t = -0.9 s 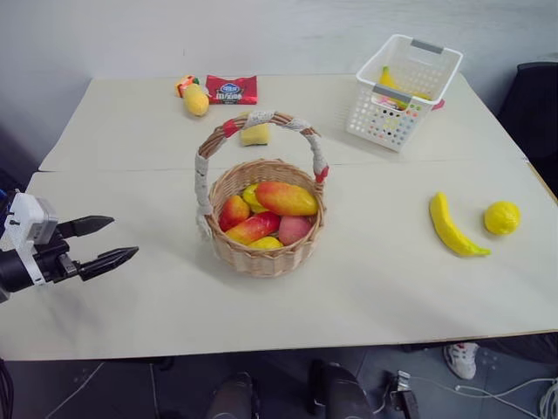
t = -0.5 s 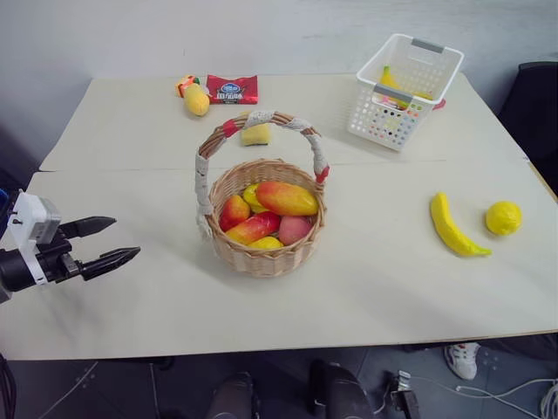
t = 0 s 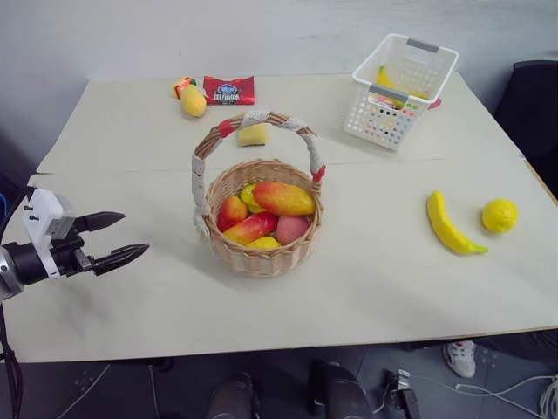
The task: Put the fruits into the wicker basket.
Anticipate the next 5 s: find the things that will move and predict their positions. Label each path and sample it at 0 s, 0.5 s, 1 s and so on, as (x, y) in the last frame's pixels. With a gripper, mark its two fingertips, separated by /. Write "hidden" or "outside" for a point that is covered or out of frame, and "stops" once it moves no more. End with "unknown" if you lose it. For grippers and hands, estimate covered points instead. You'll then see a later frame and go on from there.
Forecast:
yellow banana: (452, 229) (448, 226) (445, 223) (412, 225) (293, 218) (271, 221) (249, 225) (244, 225) (240, 226) stops
yellow lemon: (502, 217) (496, 212) (493, 209) (493, 209) hidden hidden (493, 209) (492, 208) (488, 206) (478, 202) (461, 194)
wicker basket: (262, 201) (256, 200) (254, 199) (254, 199) (254, 199) (254, 199) (254, 199) (251, 198) (247, 198) stops
left gripper: (126, 215)/(150, 245) (222, 192)/(232, 253) (267, 175)/(274, 238) (265, 172)/(270, 230) (218, 175)/(220, 238) (233, 172)/(233, 236) (249, 169)/(246, 234) (253, 162)/(254, 224) (250, 158)/(256, 219) (246, 156)/(253, 217) (244, 153)/(251, 213)
right gripper: outside (469, 214)/(439, 228) (446, 221)/(425, 230) (410, 223)/(398, 233) (309, 221)/(301, 245) (376, 219)/(363, 238) (443, 218)/(426, 230) (479, 205)/(469, 207) (489, 198)/(482, 192) (480, 195)/(469, 193) (459, 191)/(442, 199)

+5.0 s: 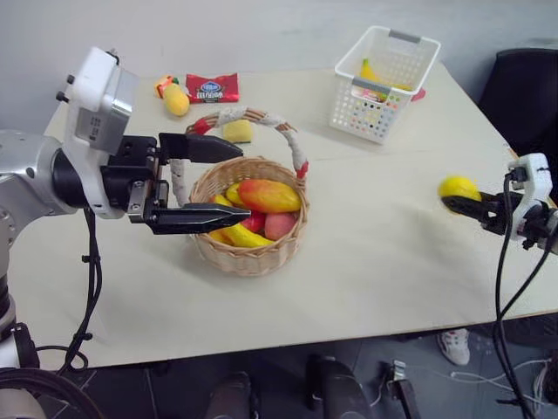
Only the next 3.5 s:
yellow banana: (238, 226) (236, 227) (235, 230) (234, 231) (234, 229) (272, 201) (350, 190) (423, 181)
yellow lemon: (459, 194) (303, 206) (250, 221) (249, 225) (249, 223) (284, 204) (360, 203) (432, 202)
wicker basket: (244, 198) (244, 198) (244, 198) (244, 197) (243, 193) (299, 179) (386, 184) (466, 189)
left gripper: (244, 153)/(251, 213) (208, 157)/(217, 212) (186, 157)/(198, 211) (184, 153)/(196, 208) (189, 145)/(200, 202) (206, 144)/(215, 201) (225, 148)/(230, 202) (240, 153)/(242, 203)
right gripper: (458, 190)/(440, 199) (307, 194)/(289, 219) (277, 188)/(262, 217) (301, 174)/(287, 195) (294, 159)/(284, 169) (362, 173)/(352, 180) (461, 196)/(447, 204) (553, 218)/(536, 226)

